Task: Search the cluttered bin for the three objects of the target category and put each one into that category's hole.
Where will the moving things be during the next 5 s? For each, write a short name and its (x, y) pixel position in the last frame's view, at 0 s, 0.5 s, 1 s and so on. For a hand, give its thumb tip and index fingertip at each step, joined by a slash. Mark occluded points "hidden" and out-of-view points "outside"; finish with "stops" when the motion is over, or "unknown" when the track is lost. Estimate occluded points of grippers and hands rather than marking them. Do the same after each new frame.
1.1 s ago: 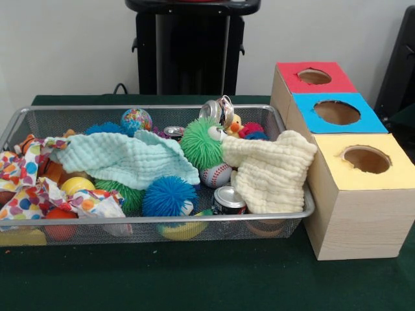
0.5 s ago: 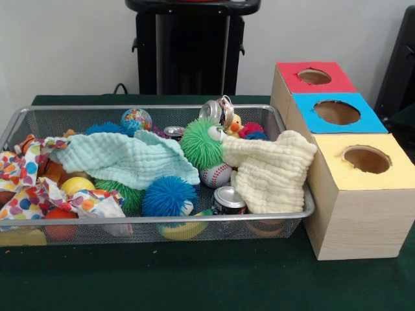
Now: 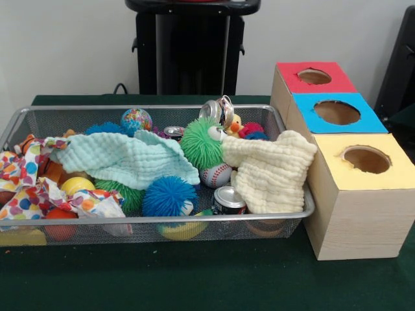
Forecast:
white paper sign with red writing: hidden hidden (227, 128) (195, 111) (185, 120) (203, 154) (183, 161) (170, 183) (182, 173) (190, 170) (205, 170)
human hand: outside outside (316, 109)/(353, 87) (286, 92)/(316, 74) (281, 103)/(309, 93) (306, 141)/(337, 139) (293, 150)/(324, 148) (286, 163)/(314, 165) (292, 158)/(320, 162) (305, 160)/(334, 166) (326, 165)/(355, 174)

